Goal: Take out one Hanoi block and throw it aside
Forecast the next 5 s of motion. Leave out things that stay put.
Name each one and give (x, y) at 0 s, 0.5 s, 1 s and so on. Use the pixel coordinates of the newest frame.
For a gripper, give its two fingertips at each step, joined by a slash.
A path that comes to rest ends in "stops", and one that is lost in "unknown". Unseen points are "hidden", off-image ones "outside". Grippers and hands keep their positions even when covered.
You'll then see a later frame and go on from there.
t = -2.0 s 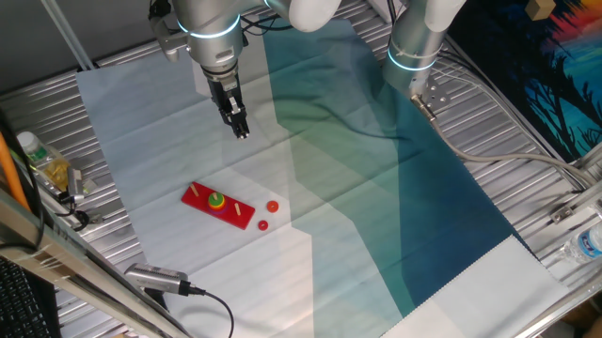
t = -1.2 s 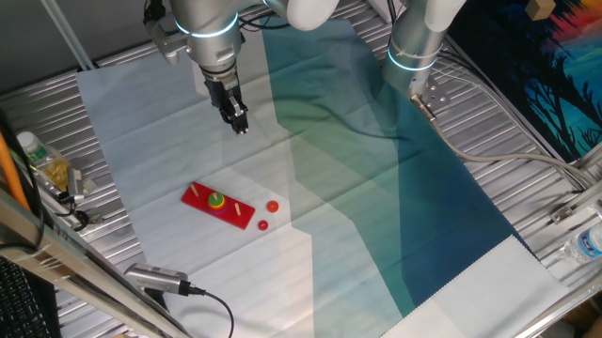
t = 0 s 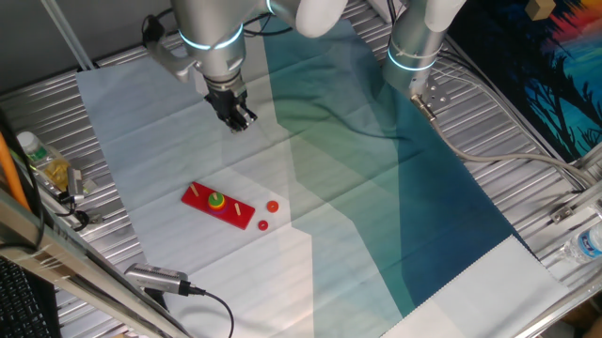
gripper: (235, 134)/(235, 134) (223, 141)/(223, 141) (211, 158)/(211, 158) (209, 162)/(209, 162) (214, 171)/(205, 165) (219, 181)/(206, 172) (219, 189)/(208, 180) (220, 197)/(210, 188) (219, 197)/(212, 191) (224, 203)/(209, 190) (227, 205)/(212, 191)

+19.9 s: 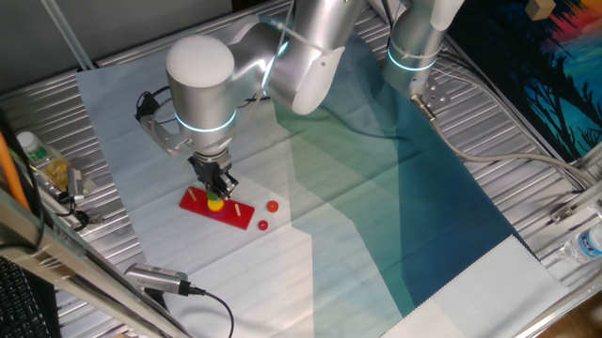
green Hanoi disc: (214, 194) (214, 191) (214, 183) (205, 154) (202, 155) (200, 157) (201, 161) (202, 166) stops
gripper: (220, 199)/(211, 191) (221, 193)/(213, 185) (219, 181)/(210, 174) (210, 156)/(201, 149) (205, 160)/(197, 154) (205, 164)/(197, 157) (206, 167)/(198, 161) (208, 173)/(201, 166) stops

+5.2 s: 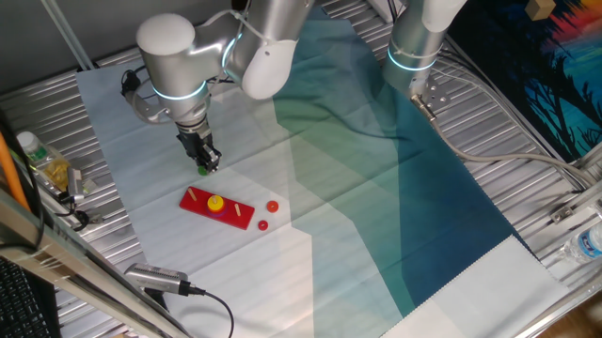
gripper: (209, 175)/(202, 169) (210, 175)/(202, 169) (210, 176)/(202, 169) (214, 178)/(198, 166) (214, 178)/(198, 166) (213, 177)/(198, 165) (212, 176)/(198, 165) (209, 172)/(200, 164) (205, 162)/(204, 161) (206, 156)/(206, 156) (209, 152)/(209, 152)

